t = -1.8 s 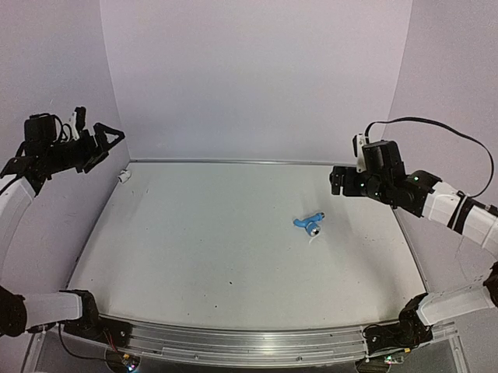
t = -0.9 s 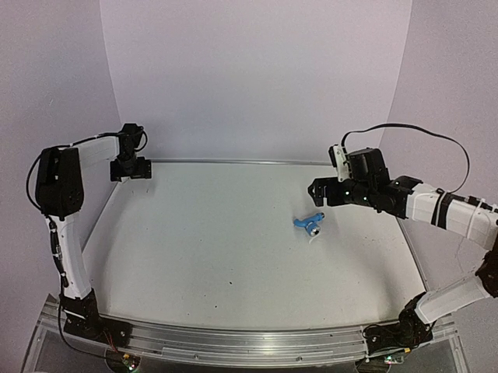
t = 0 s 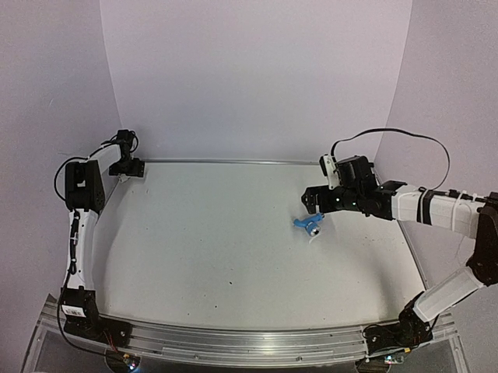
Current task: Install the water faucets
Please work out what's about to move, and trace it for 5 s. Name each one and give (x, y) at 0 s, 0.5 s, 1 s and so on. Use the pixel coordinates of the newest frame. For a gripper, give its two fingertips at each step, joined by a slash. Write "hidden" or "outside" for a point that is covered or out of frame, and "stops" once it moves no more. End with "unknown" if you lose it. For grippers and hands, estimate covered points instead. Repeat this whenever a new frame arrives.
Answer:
white elbow pipe fitting: (124, 176) (125, 176) (134, 179) (178, 200) (215, 222) (227, 238) (222, 238) stops
blue plastic faucet: (310, 224) (310, 224) (310, 224) (310, 224) (310, 224) hidden hidden hidden (310, 224) (309, 224) (288, 235)
robot's left gripper: (118, 174)/(139, 175) (120, 173)/(137, 176) (130, 179)/(144, 180) (165, 198)/(180, 193) (214, 223)/(223, 212) (225, 239)/(235, 230) (221, 238)/(233, 230) (189, 226)/(208, 217) (189, 228)/(209, 219) (203, 225)/(223, 218) (196, 218)/(217, 210)
robot's right gripper: (303, 199)/(330, 195) (301, 198)/(328, 194) (302, 196)/(330, 193) (304, 211)/(330, 209) (275, 226)/(297, 225) (267, 236)/(289, 234) (266, 236)/(289, 234) (277, 231)/(302, 228) (307, 220)/(331, 221) (303, 229)/(319, 225) (291, 239)/(300, 232)

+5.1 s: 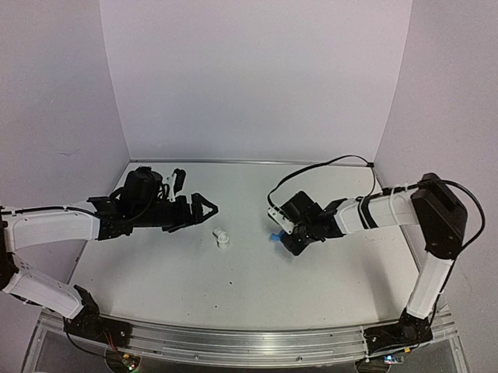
blue plastic faucet: (286, 237) (268, 242) (257, 244) (257, 235) (253, 232) (247, 229) (264, 210) (253, 207) (251, 201) (242, 202) (241, 212)
robot's left gripper: (194, 218)/(217, 210) (232, 210)/(250, 200) (258, 237)/(266, 233) (257, 225)/(262, 222) (241, 225)/(246, 219) (239, 224)/(244, 217) (197, 204)/(218, 186) (218, 200)/(227, 192) (230, 200)/(230, 197) (220, 201)/(222, 201) (221, 212)/(223, 211)
robot's right gripper: (287, 243)/(295, 235) (261, 253)/(264, 240) (260, 257)/(263, 244) (258, 250)/(272, 225) (236, 258)/(251, 223) (233, 230)/(234, 227) (255, 209)/(259, 204) (259, 188)/(259, 188) (257, 182)/(256, 182) (246, 191)/(245, 196) (231, 205)/(231, 207)

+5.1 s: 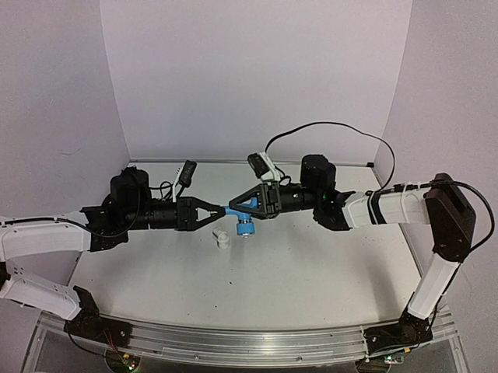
white elbow pipe fitting: (221, 238) (221, 238) (221, 238) (221, 238) (221, 238) (221, 238) (221, 238) (221, 238) (219, 238) hidden (193, 173)
blue plastic faucet: (240, 214) (240, 217) (240, 218) (254, 221) (304, 232) (290, 237) (285, 239) (288, 239) (289, 237) (283, 219) (256, 199)
robot's left gripper: (221, 213)/(224, 213) (221, 214)/(224, 214) (220, 212)/(223, 212) (201, 211)/(218, 207) (190, 235)/(215, 231) (198, 238)/(223, 234) (208, 237)/(234, 233) (210, 245)/(231, 244) (216, 245)/(226, 245) (218, 209)/(230, 206) (204, 177)/(207, 167)
robot's right gripper: (230, 206)/(230, 208) (228, 210)/(228, 212) (227, 212)/(226, 213) (245, 216)/(250, 216) (292, 230)/(299, 227) (278, 237)/(283, 234) (275, 237)/(280, 234) (278, 236)/(283, 232) (280, 233)/(284, 230) (274, 215)/(278, 211) (245, 201)/(247, 191)

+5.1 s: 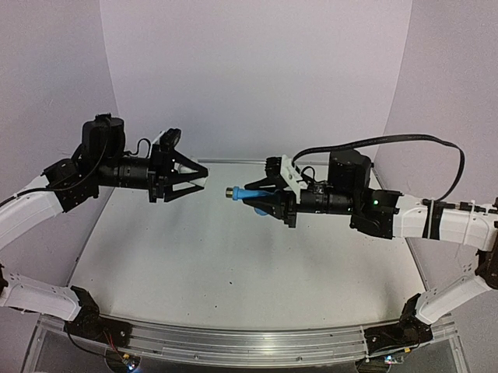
white elbow pipe fitting: (193, 173) (186, 182) (183, 186) (179, 182) (177, 183) (176, 180) (180, 174) (186, 158) (187, 146) (193, 147) (216, 143)
blue plastic faucet: (253, 197) (238, 194) (229, 190) (223, 190) (219, 192) (218, 193) (220, 190) (228, 178) (232, 164) (238, 160) (253, 157)
robot's left gripper: (203, 183)/(206, 173) (196, 192)/(196, 181) (196, 198)/(196, 186) (193, 194)/(192, 183) (192, 195)/(192, 184) (192, 195)/(191, 187) (196, 185)/(196, 182) (204, 169)/(203, 173) (204, 157)/(203, 169) (210, 156)/(208, 160) (202, 198)/(200, 208)
robot's right gripper: (244, 199)/(246, 189) (229, 197)/(230, 185) (219, 195)/(221, 183) (213, 196)/(215, 184) (208, 198)/(211, 187) (207, 199)/(209, 188) (209, 190)/(211, 181) (216, 176)/(216, 169) (218, 164)/(215, 160) (220, 148)/(216, 150) (257, 139)/(257, 139)

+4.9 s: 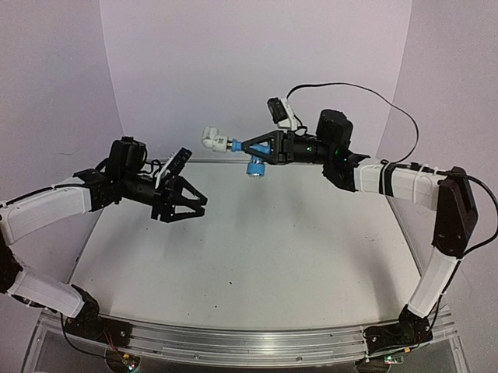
white elbow pipe fitting: (214, 140) (222, 150) (222, 152) (215, 158) (211, 160) (206, 150) (208, 146) (200, 150) (193, 158) (192, 169) (191, 171)
blue plastic faucet: (251, 154) (259, 164) (260, 168) (256, 171) (251, 174) (245, 166) (243, 169) (236, 171) (229, 170) (227, 177) (227, 178)
robot's left gripper: (206, 200)/(203, 211) (201, 177)/(203, 164) (214, 171)/(214, 155) (222, 161)/(221, 149) (223, 159)/(223, 156) (219, 150)/(220, 153) (224, 143)/(220, 149) (213, 152)/(213, 153) (202, 160)/(202, 148) (202, 175)/(201, 161) (201, 176)/(200, 161)
robot's right gripper: (244, 146)/(243, 147) (258, 151)/(259, 148) (250, 159)/(251, 157) (245, 165)/(245, 163) (240, 168)/(240, 166) (235, 159)/(233, 162) (237, 156)/(232, 161) (253, 151)/(243, 176) (265, 162)/(273, 147) (229, 206)/(238, 166) (221, 190)/(226, 170)

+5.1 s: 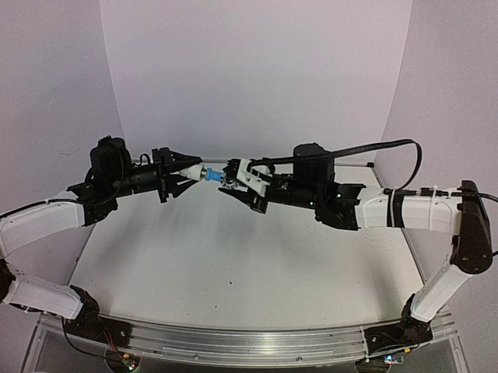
white elbow pipe fitting: (191, 171) (186, 169) (188, 164) (186, 171) (202, 163) (199, 165) (196, 177) (198, 182) (192, 184) (192, 182) (194, 178)
blue plastic faucet: (226, 178) (222, 176) (223, 168) (219, 173) (242, 161) (243, 161) (238, 168) (240, 173) (235, 173) (228, 158) (225, 154)
robot's left gripper: (201, 175)/(200, 161) (198, 175)/(197, 160) (197, 170)/(196, 157) (199, 182)/(198, 158) (190, 189)/(196, 174) (203, 181)/(202, 174) (209, 179)/(209, 174) (213, 184)/(213, 178) (208, 187)/(207, 178) (204, 172)/(203, 173) (205, 167)/(207, 177)
robot's right gripper: (220, 188)/(225, 171) (215, 185)/(219, 174) (216, 177)/(220, 170) (214, 183)/(219, 177) (240, 163)/(242, 165) (238, 164)/(236, 169) (234, 172)/(233, 177) (234, 181)/(234, 183) (227, 186)/(228, 181) (220, 171)/(220, 171) (215, 154)/(215, 158)

